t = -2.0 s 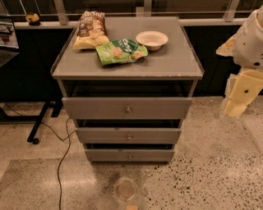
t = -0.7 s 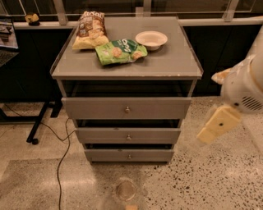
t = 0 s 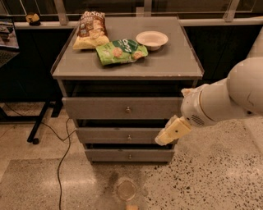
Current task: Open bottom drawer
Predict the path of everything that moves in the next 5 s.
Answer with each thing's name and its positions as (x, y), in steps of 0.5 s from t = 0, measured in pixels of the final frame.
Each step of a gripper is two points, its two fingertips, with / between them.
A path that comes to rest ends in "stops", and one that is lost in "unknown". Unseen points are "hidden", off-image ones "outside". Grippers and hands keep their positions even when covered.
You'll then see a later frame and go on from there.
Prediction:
robot gripper with yellow fingers: (158, 141)/(182, 91) (153, 150)/(177, 100) (149, 161)/(173, 113) (144, 171)/(168, 125) (136, 174)/(157, 133) (135, 174)/(157, 134) (133, 174)/(157, 135) (131, 168)/(151, 138) (134, 160)/(144, 146) (137, 155)/(140, 151) (138, 154)/(140, 151)

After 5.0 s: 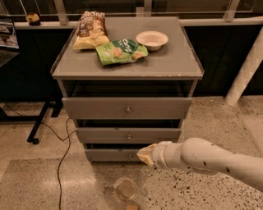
robot gripper with yellow fingers: (138, 154)/(140, 151) (140, 156)/(142, 153) (144, 158)/(146, 155) (146, 158)/(148, 155) (148, 156)/(149, 154) (148, 155)/(149, 153) (148, 154)/(150, 152) (150, 153)/(152, 151) (151, 151)/(153, 149) (151, 149)/(153, 147) (152, 147)/(153, 145)

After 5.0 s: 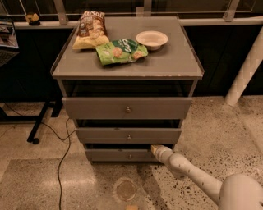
robot gripper with yellow fingers: (152, 147)/(153, 145) (152, 147)/(153, 145) (153, 147)/(155, 145) (155, 147)/(157, 145) (156, 147)/(157, 145) (155, 147)/(157, 145) (155, 148)/(157, 146) (157, 148)/(158, 146) (159, 150)/(161, 148) (160, 151)/(162, 149) (160, 153)/(162, 151)

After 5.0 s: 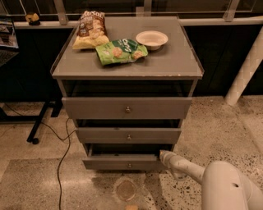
gray wooden drawer with knob: (129, 157) (129, 159) (129, 160) (129, 161) (129, 163) (129, 163) (129, 164) (129, 166) (129, 168) stops
robot gripper with yellow fingers: (160, 153)/(162, 151) (159, 154)/(160, 152) (159, 157)/(161, 155) (160, 160)/(161, 158) (161, 166)/(162, 164) (160, 166)/(161, 164) (158, 167)/(160, 165) (158, 170)/(160, 168) (159, 174)/(161, 172) (157, 173)/(159, 171) (156, 174)/(158, 172)

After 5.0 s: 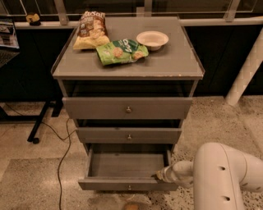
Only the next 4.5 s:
gray wooden drawer with knob: (129, 168) (129, 170) (129, 174) (129, 175) (129, 177) stops
robot gripper with yellow fingers: (156, 174)/(158, 172) (156, 177)/(158, 175) (157, 181)/(159, 178) (158, 185)/(160, 183) (159, 187)/(160, 185) (159, 182)/(161, 179) (159, 180)/(160, 178) (159, 180)/(160, 178) (153, 183)/(166, 179) (148, 186)/(173, 180)

